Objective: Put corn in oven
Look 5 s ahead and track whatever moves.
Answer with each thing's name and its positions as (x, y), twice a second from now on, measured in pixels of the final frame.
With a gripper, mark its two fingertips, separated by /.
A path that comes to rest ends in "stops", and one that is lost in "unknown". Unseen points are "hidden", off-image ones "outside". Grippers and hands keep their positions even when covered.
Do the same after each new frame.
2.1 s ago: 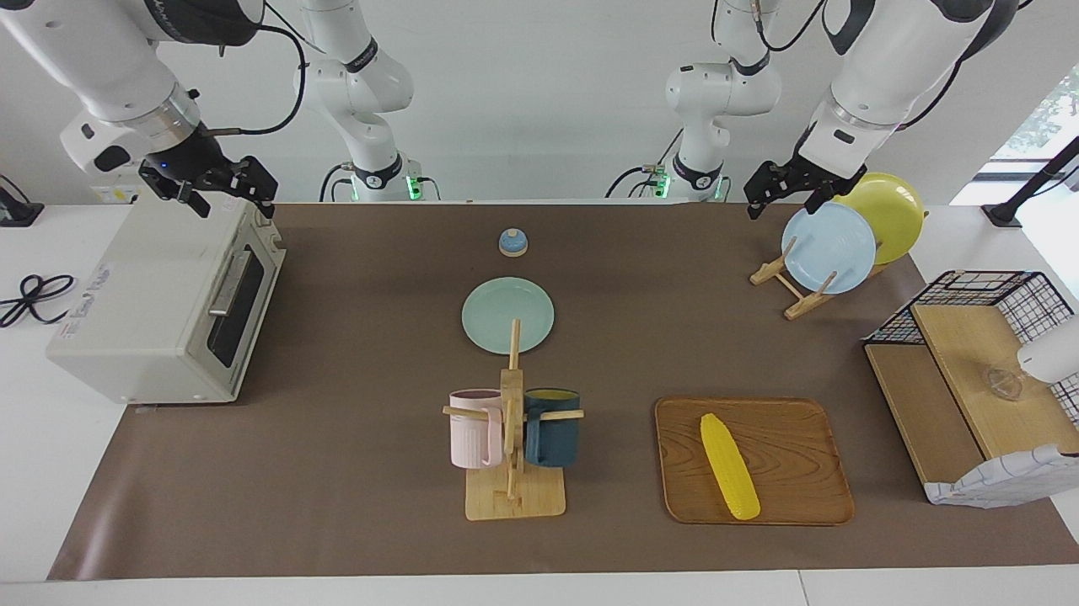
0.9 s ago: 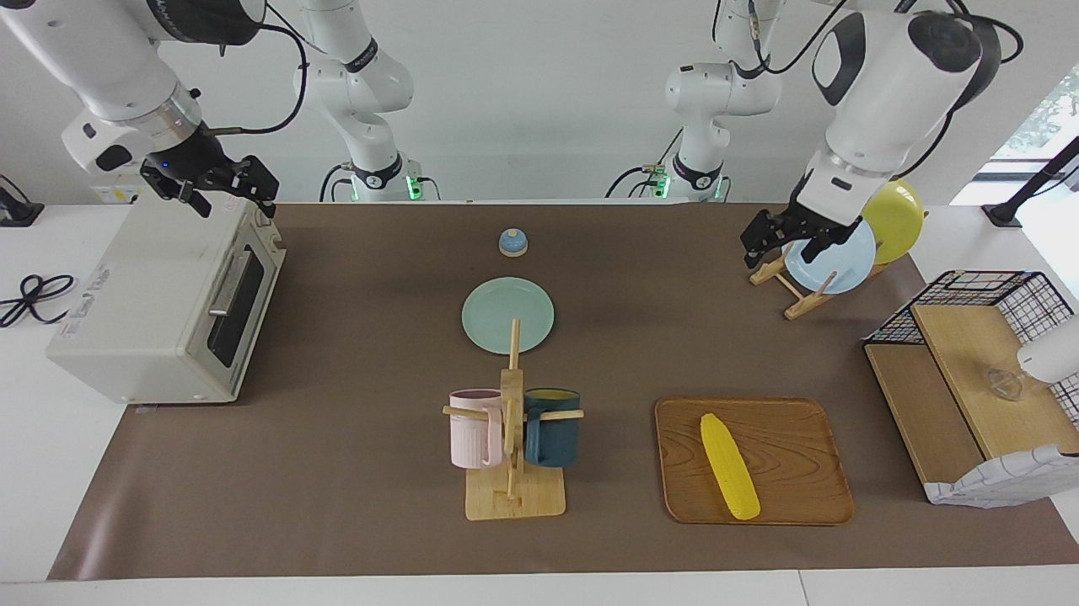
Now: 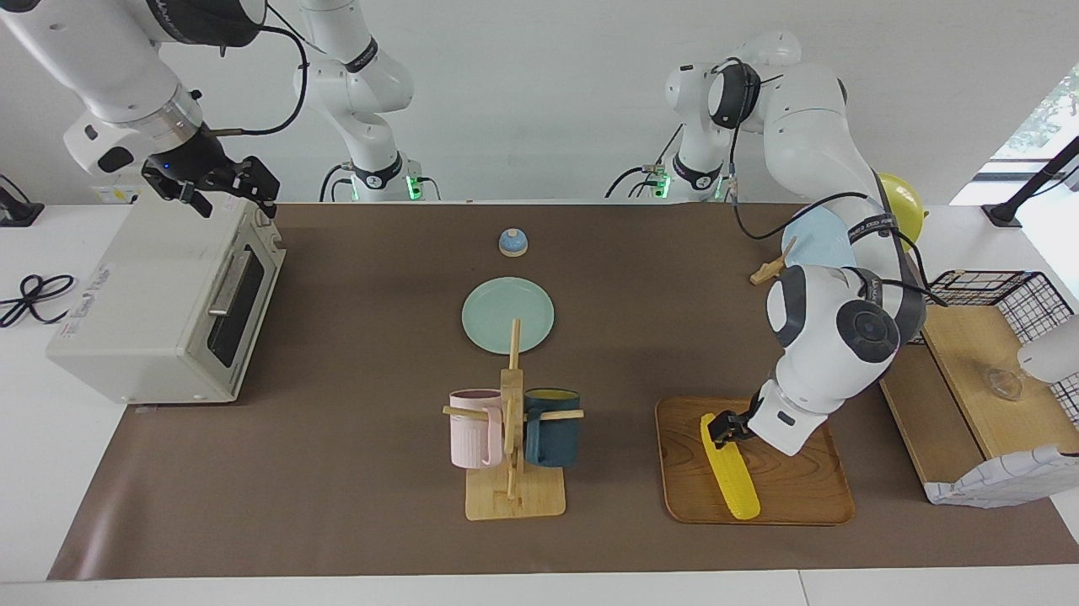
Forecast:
yellow corn cob: (730, 466) (730, 466) (737, 466) (734, 457) (723, 381) (614, 327) (543, 310) (524, 309) (519, 311) stops
robot's left gripper: (723, 445)/(772, 442) (713, 462)/(763, 460) (726, 470)/(755, 468) (725, 460)/(754, 458) (718, 381)/(748, 379) (590, 324)/(618, 321) (520, 306)/(546, 307) (504, 312)/(530, 313) (500, 310)/(528, 312) (495, 307)/(538, 309) (550, 304)/(597, 302)
robot's right gripper: (209, 212)/(269, 213) (209, 212)/(269, 213) (208, 212)/(268, 213) (209, 212)/(268, 213) (208, 211)/(268, 213) (208, 211)/(268, 213) (209, 212)/(269, 213) (210, 212)/(269, 213) (231, 229)/(253, 229) (236, 256)/(237, 256) (233, 263)/(233, 263)

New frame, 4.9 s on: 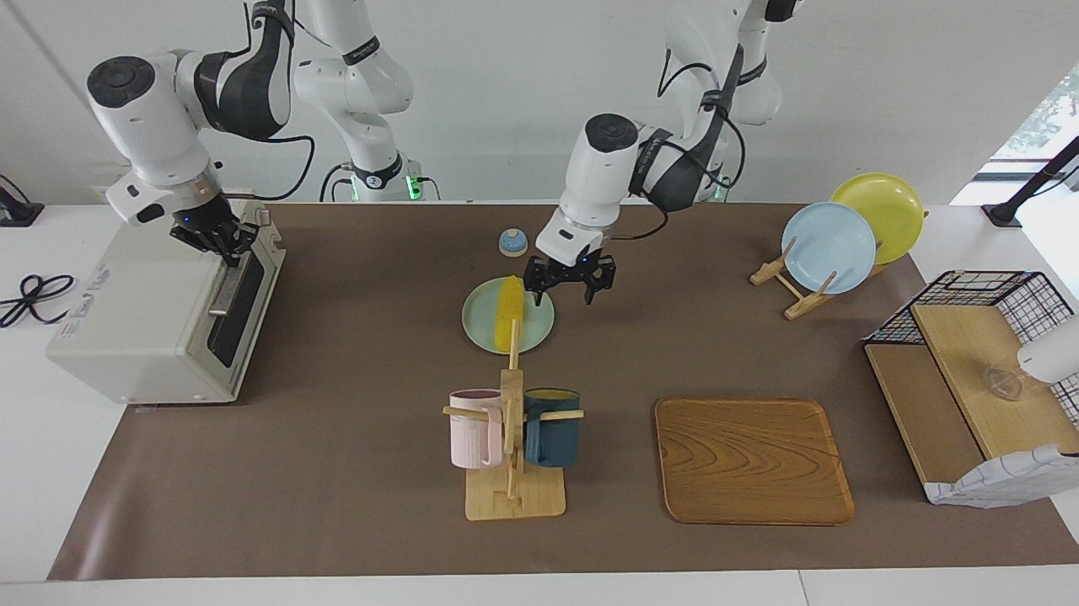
yellow corn cob: (511, 313) (511, 313) (511, 313) (511, 313) (511, 313) (511, 313) (511, 313) (511, 313) (511, 313) (511, 313) (463, 307)
pale green plate: (507, 315) (507, 315) (507, 315) (507, 315) (507, 315) (507, 315) (507, 315) (507, 315) (507, 315) (507, 315) (462, 309)
oven door with glass window: (238, 306) (238, 306) (239, 306) (260, 311) (282, 321) (293, 332) stops
robot's left gripper: (540, 304)/(587, 302) (657, 306)/(708, 303) (742, 263)/(795, 261) (750, 243)/(803, 241) (749, 232)/(802, 231) (749, 227)/(803, 225) (755, 227)/(809, 225) stops
robot's right gripper: (232, 263)/(233, 263) (236, 265)/(237, 265) (243, 268)/(244, 268) (285, 281)/(285, 281) (332, 314)/(332, 314) (345, 334)/(345, 334) (404, 333)/(405, 333) (488, 309)/(510, 310) (552, 320)/(578, 322) (543, 320)/(567, 323) (532, 311)/(533, 311)

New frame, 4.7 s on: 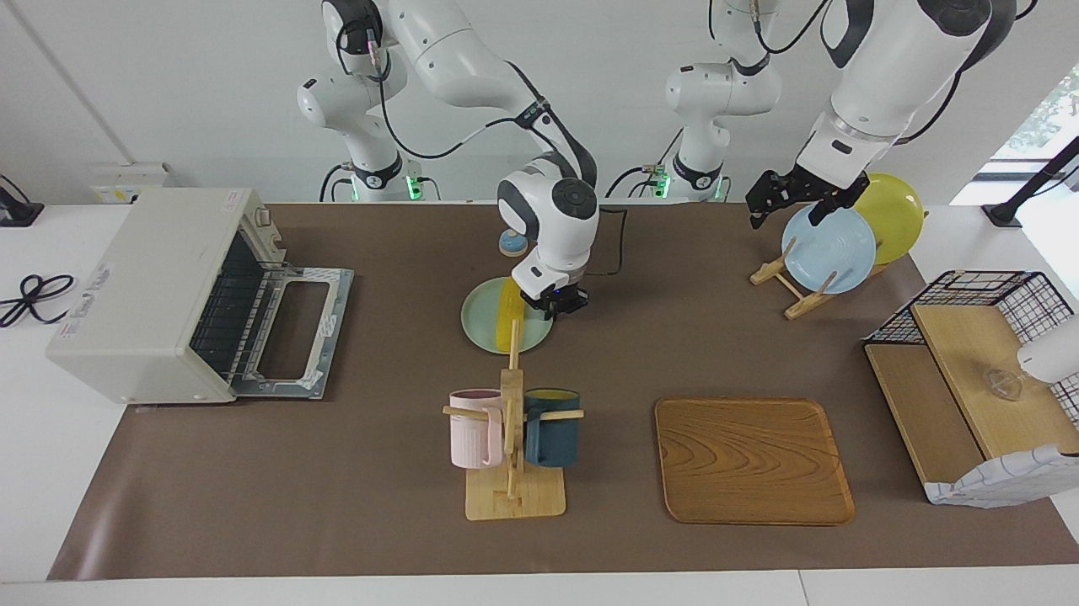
yellow corn cob: (511, 313) (416, 302) (291, 292) (226, 302) (221, 304) (221, 304) (245, 298) stops
pale green plate: (507, 315) (418, 303) (301, 293) (244, 304) stops
robot's right gripper: (545, 318)/(553, 319) (491, 307)/(493, 308) (345, 282)/(346, 282) (286, 293)/(287, 293) (282, 298)/(283, 298) (283, 300)/(287, 300) (272, 294)/(291, 293) (342, 312)/(343, 312) (349, 327)/(350, 327) stops

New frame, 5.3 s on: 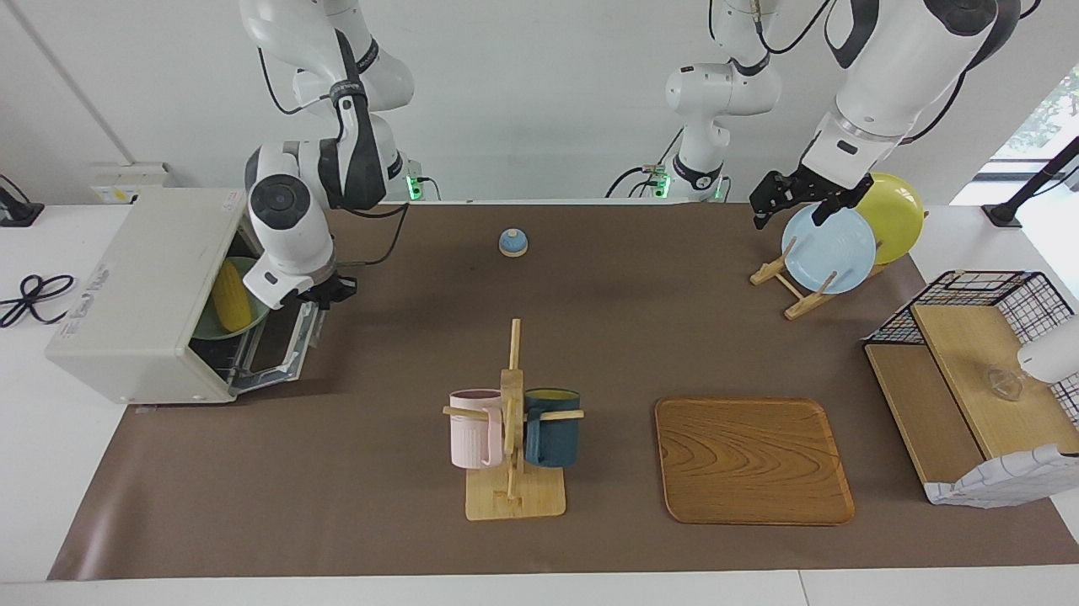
oven door with glass window: (282, 318) (245, 307) stops
robot's right gripper: (324, 306)/(324, 306) (245, 274)/(246, 274) (232, 248)/(233, 248) (214, 204)/(234, 203) (205, 205)/(266, 202) (228, 211)/(289, 210) (227, 219)/(290, 217) (227, 220)/(289, 218) (225, 220)/(287, 218) (215, 220)/(278, 219) (216, 222)/(279, 220)

